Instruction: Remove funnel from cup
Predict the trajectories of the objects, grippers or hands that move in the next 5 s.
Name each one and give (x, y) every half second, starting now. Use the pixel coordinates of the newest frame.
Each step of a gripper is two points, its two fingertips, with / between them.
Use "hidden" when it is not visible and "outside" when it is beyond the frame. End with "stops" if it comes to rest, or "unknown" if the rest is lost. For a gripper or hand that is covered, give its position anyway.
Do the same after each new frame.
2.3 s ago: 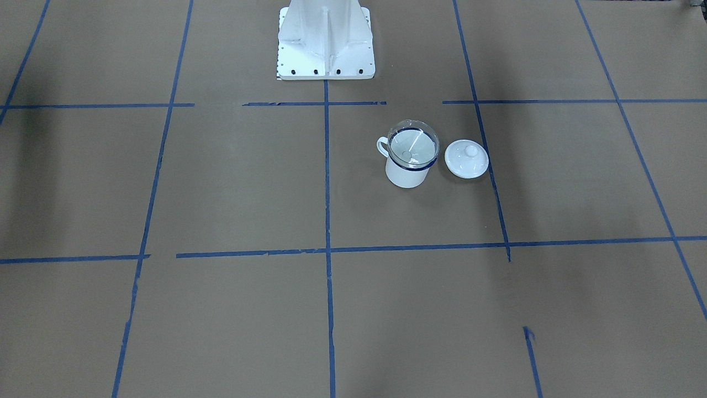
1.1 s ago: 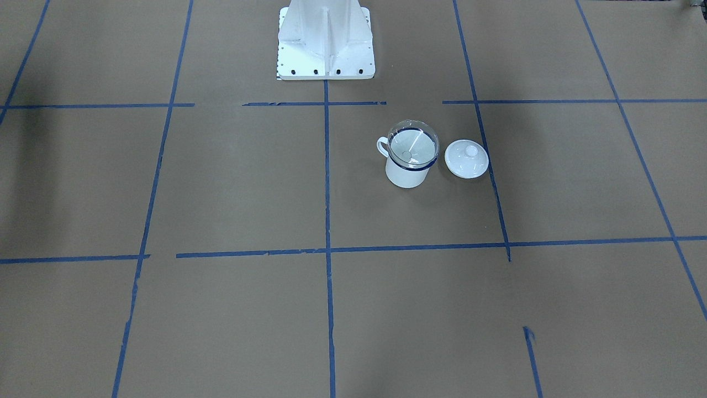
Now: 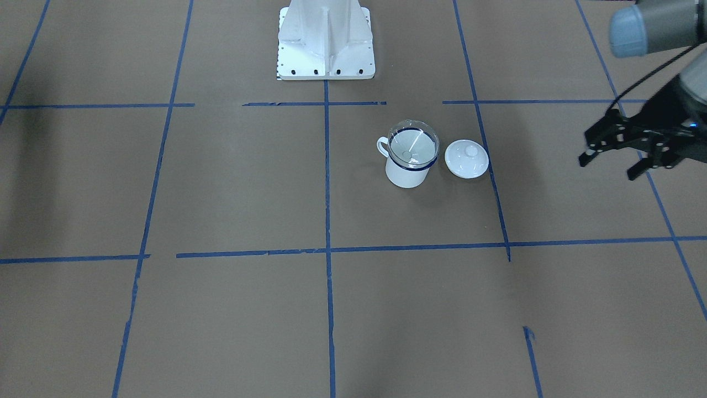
clear funnel: (412, 147) (412, 147) (412, 147) (412, 147) (413, 146) (419, 125) (419, 183) (430, 243) (456, 305) (466, 311) (474, 316)
robot's left gripper: (628, 177)/(582, 164) (472, 164)/(431, 160) (412, 147)/(373, 145) (399, 149)/(374, 148) (393, 144)/(391, 144) (395, 118)/(394, 118) (406, 156)/(405, 156) (421, 255)/(421, 256) (458, 308)/(458, 308) (475, 320)/(475, 320) (481, 315)/(480, 325)

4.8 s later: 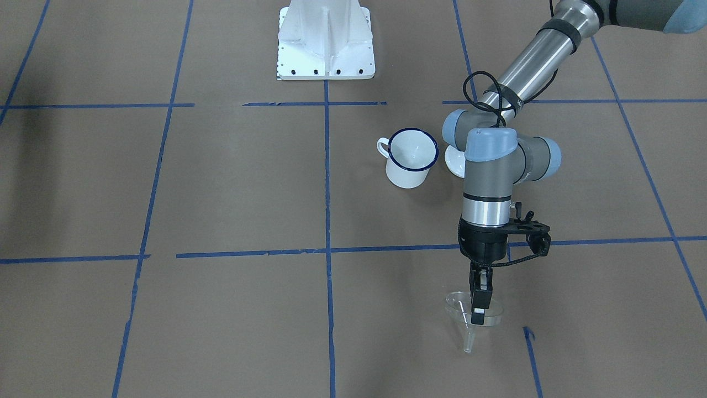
robot's left gripper: (479, 318)/(479, 324) (487, 299)/(479, 317) (498, 240)/(471, 252) (516, 177)/(476, 182) (507, 159)/(467, 159) (503, 155)/(466, 153) (488, 151)/(453, 149) (486, 150)/(452, 149) (487, 152)/(454, 150) (480, 153)/(459, 152) (479, 154)/(465, 154)

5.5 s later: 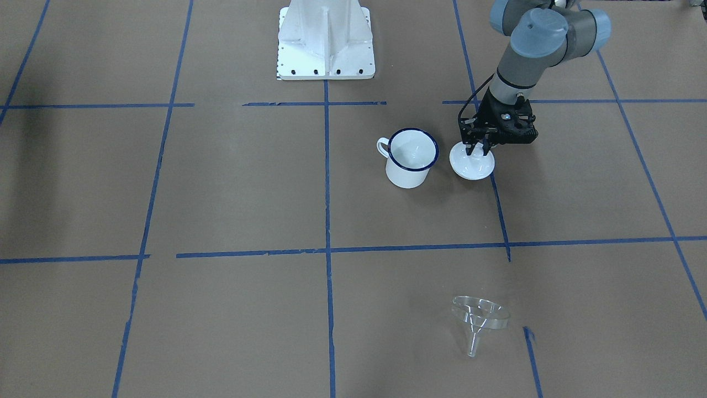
white round lid: (472, 160) (467, 140) (441, 141) (419, 142) (414, 141) (412, 142) (413, 145) stops
robot's left gripper: (492, 145)/(478, 145) (470, 129)/(455, 130) (437, 134)/(422, 136) (426, 131)/(411, 133) (423, 131)/(409, 133) (426, 136)/(411, 138) (426, 137)/(411, 139) (428, 136)/(409, 139) (443, 132)/(404, 137) (523, 157)/(478, 155) (683, 153)/(633, 145)

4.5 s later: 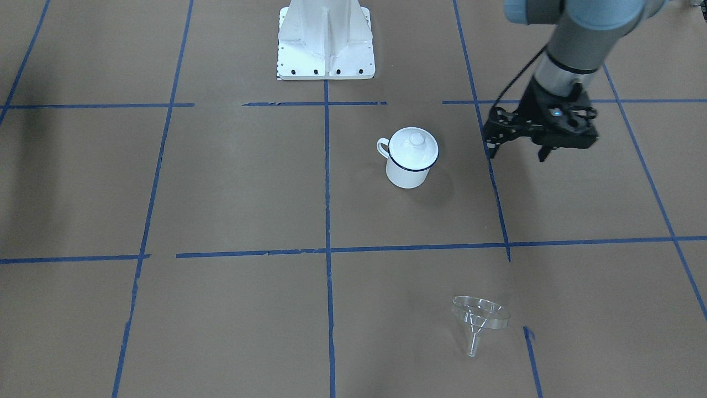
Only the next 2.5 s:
robot's left gripper: (536, 159)/(490, 156) (696, 150)/(645, 142) outside outside stops

